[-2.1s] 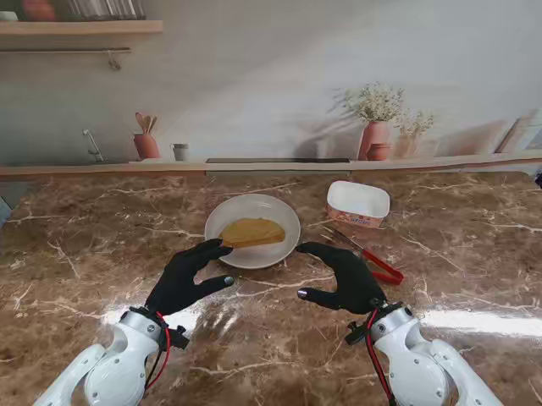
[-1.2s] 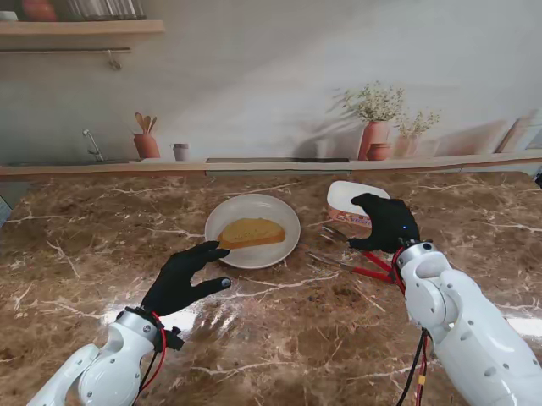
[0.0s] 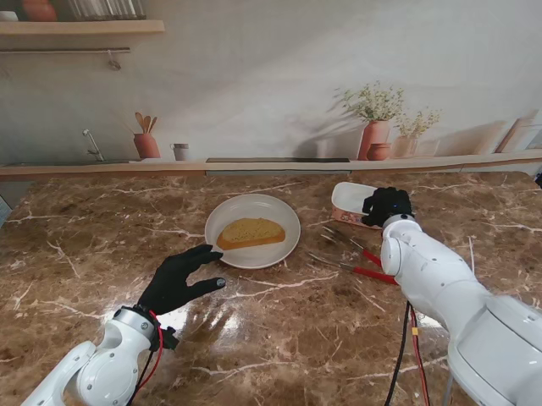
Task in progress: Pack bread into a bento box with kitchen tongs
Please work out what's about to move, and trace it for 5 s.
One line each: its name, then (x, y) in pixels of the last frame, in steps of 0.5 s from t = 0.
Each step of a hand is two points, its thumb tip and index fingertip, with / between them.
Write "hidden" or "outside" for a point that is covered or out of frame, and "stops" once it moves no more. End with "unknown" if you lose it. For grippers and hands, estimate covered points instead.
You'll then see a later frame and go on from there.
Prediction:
white and pink bento box: (362, 206) (358, 202) (325, 233) (282, 285) (272, 312) (274, 315) stops
left hand: (224, 282)/(222, 255) (223, 282)/(221, 255) (220, 284)/(218, 254) (216, 283)/(214, 252) stops
right hand: (362, 220)/(364, 209) (361, 211)/(362, 200) (332, 250)/(333, 238) (291, 304)/(290, 292) (278, 333)/(277, 322) (282, 339)/(279, 315) (306, 321)/(305, 277) (346, 290)/(355, 239) (351, 280)/(360, 238) (351, 276)/(358, 242) (352, 271)/(357, 243)

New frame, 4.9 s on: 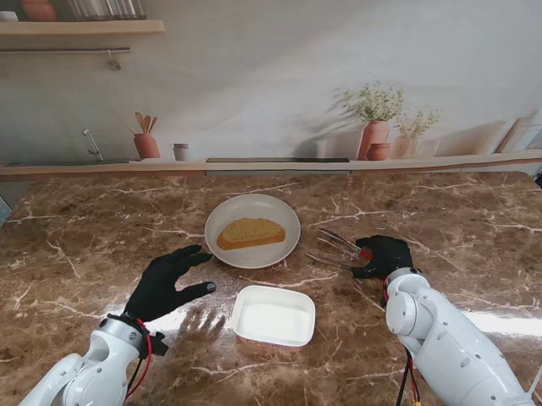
red-handled metal tongs: (357, 260) (357, 260) (359, 257) (360, 256) (357, 251) (344, 238) (331, 237) (320, 236) (315, 236) (310, 236) (305, 234)
right hand: (351, 271)/(357, 243) (357, 275)/(359, 244) (359, 273)/(361, 247) (358, 270)/(362, 245) (354, 265)/(360, 240) (344, 251)/(347, 225) (330, 250)/(332, 223) (319, 249)/(321, 222) (312, 250)/(315, 222) (306, 248)/(310, 221) (300, 246)/(305, 220)

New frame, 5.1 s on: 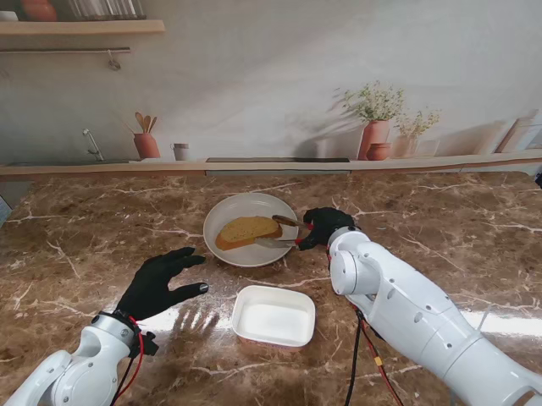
red-handled metal tongs: (305, 234) (302, 234) (302, 233) (301, 234) (302, 233) (318, 230) (345, 248) (359, 279) (368, 310) (359, 321) (350, 324)
slice of bread: (248, 232) (245, 230) (245, 229) (243, 229) (243, 227) (257, 217) (279, 221) (288, 244) (293, 275) (285, 294) (279, 304)
right hand: (299, 245)/(304, 220) (295, 246)/(301, 221) (294, 245)/(301, 221) (293, 246)/(300, 222) (296, 244)/(302, 222) (312, 243)/(321, 222) (336, 261)/(348, 239) (349, 294)/(362, 268) (358, 328)/(373, 299) (352, 339)/(364, 308) (345, 342)/(356, 310)

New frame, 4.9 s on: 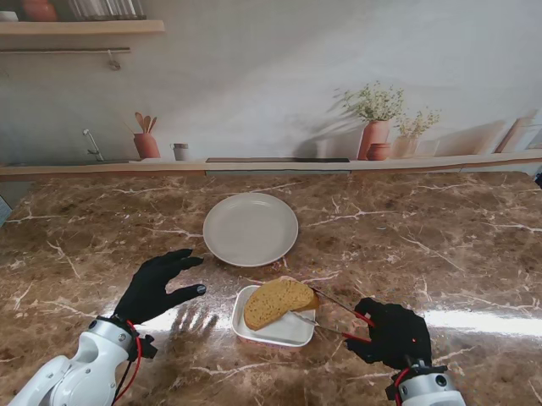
red-handled metal tongs: (351, 324) (348, 327) (348, 322) (351, 316) (359, 302) (376, 269) (379, 260) (370, 262) (362, 265) stops
left hand: (204, 288)/(202, 260) (203, 290)/(201, 261) (201, 290)/(198, 261) (200, 290)/(197, 261) (203, 292)/(200, 262) (205, 290)/(203, 261) (207, 289)/(206, 260) (207, 288)/(205, 259) (206, 288)/(204, 258) (208, 287)/(206, 257) (214, 284)/(212, 253)
right hand: (346, 342)/(357, 310) (344, 346)/(353, 310) (342, 343)/(351, 302) (346, 336)/(355, 296) (345, 320)/(359, 283) (364, 286)/(379, 255) (368, 273)/(383, 249) (357, 273)/(373, 250) (358, 272)/(371, 244) (353, 271)/(364, 232) (327, 278)/(331, 230)

